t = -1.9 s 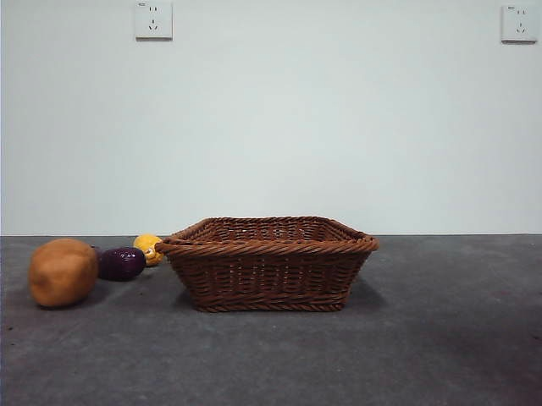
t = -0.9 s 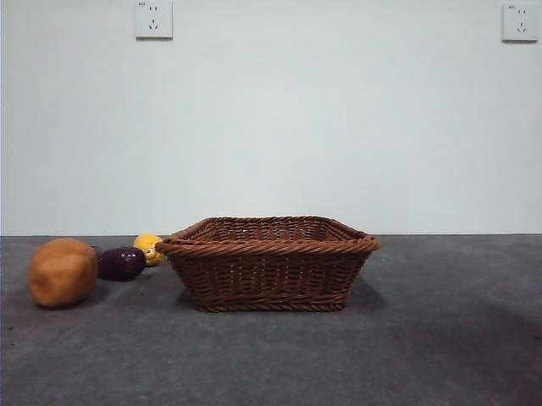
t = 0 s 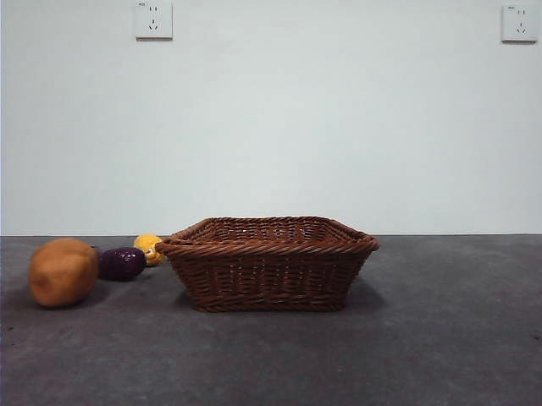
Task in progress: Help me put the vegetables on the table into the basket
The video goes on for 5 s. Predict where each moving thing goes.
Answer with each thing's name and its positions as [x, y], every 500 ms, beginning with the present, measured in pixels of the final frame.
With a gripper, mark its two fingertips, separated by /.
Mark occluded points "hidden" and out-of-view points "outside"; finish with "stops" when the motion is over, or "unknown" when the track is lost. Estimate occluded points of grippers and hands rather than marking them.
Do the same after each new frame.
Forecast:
brown wicker basket: [268, 262] [268, 262] [268, 262] [268, 262] [268, 262] [268, 262] [284, 264] [321, 104] [359, 9] [369, 15] [370, 17]
left gripper: outside outside outside outside outside outside [0, 134]/[69, 90] [9, 200]/[87, 170] [18, 271]/[105, 255] [43, 248]/[124, 229] [107, 183]/[171, 170]
right gripper: outside outside outside outside [321, 173]/[384, 199] [320, 224]/[369, 236] [329, 238]/[348, 238] [350, 90]/[364, 85] outside outside outside

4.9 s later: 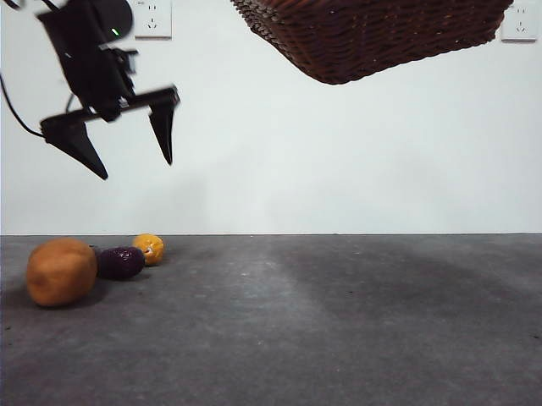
brown wicker basket: [370, 17] [373, 20] [376, 21] [377, 22] [387, 35] [381, 131] [332, 142] [328, 149] [327, 148] [350, 150] [365, 153]
yellow corn cob: [148, 250] [148, 250] [148, 250] [148, 250] [149, 219] [139, 48] [237, 38] [282, 126] hidden hidden hidden
left gripper: [106, 178]/[170, 164] [112, 223]/[174, 215] [115, 246]/[176, 240] [124, 258]/[176, 255] [131, 219]/[169, 223] outside [227, 66]/[301, 49] [249, 139]/[342, 112] [241, 129]/[337, 70] [101, 196]/[193, 175] [18, 252]/[98, 256]
right gripper: outside outside outside outside outside [406, 114]/[422, 108] [374, 95]/[391, 92] [365, 103]/[383, 97] [366, 100]/[383, 94] [380, 107]/[396, 101] [389, 111]/[406, 105]

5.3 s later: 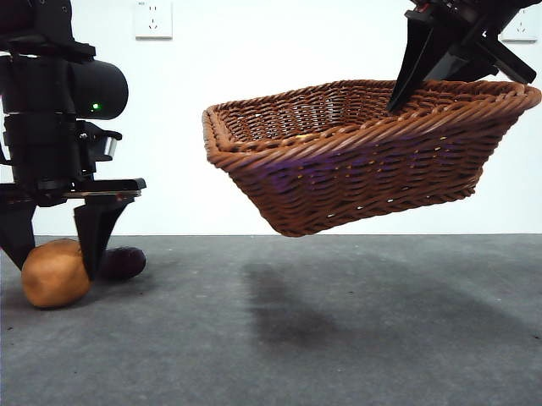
brown wicker basket: [367, 153] [377, 163] [340, 178] [321, 176] [347, 171] [367, 80] [373, 77] [373, 80] [371, 92] [331, 211] [263, 208]
yellow corn cob: [324, 156] [333, 166] [295, 178] [280, 178] [305, 174] [332, 83] [340, 78] [341, 80] [339, 92] [295, 216] [235, 210]
orange-brown potato: [57, 273] [72, 74] [174, 56] [231, 149] [263, 151] [292, 59] [299, 55] [300, 57] [298, 69] [261, 188] [209, 180]
purple eggplant: [107, 262] [107, 262] [107, 262] [107, 262] [107, 262] [107, 262] [107, 262] [111, 254] [118, 223] [122, 2] [283, 100]
left gripper: [28, 272]/[92, 279] [36, 71]/[103, 76] outside [203, 156]/[282, 135] [84, 41]/[154, 19] [50, 186]/[124, 174] [68, 261]/[141, 245] [85, 257]/[142, 246] [102, 240]/[137, 239] outside [259, 107]/[308, 94]
right gripper: [390, 112]/[407, 106] [399, 120]/[416, 113] [369, 127]/[386, 121] [353, 123]/[371, 116] [374, 122]/[392, 114] [396, 42]/[412, 34] [398, 37]/[415, 28] [398, 39]/[415, 31] [398, 52]/[415, 44] [382, 169]/[399, 163] [341, 164]/[358, 159]

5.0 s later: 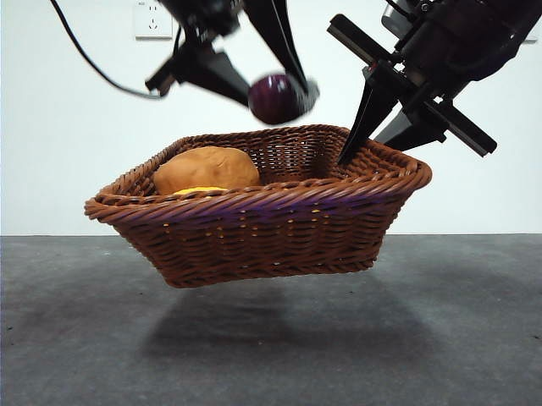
brown wicker basket: [261, 206] [297, 233] [313, 182] [373, 99] [461, 148] [478, 249] [477, 260] [475, 268] stops
yellow corn cob: [233, 209] [268, 234] [284, 177] [356, 93] [468, 147] [481, 252] hidden hidden hidden hidden hidden
orange-brown potato: [207, 178] [225, 208] [232, 154] [296, 78] [401, 139] [427, 237] [429, 240] [432, 243] stops
purple eggplant: [282, 98] [299, 158] [304, 203] hidden [458, 128] [482, 229] [482, 240] [481, 249] stops
left gripper: [258, 105]/[307, 91] [270, 154]/[324, 128] [269, 170]/[327, 124] outside outside outside outside outside outside outside outside
right gripper: [340, 163]/[357, 158] [354, 179]/[372, 172] [358, 131]/[376, 125] [404, 61]/[420, 56] [489, 108]/[502, 104] [515, 207]/[529, 204] [509, 184]/[534, 189] [500, 142]/[540, 158] outside outside outside

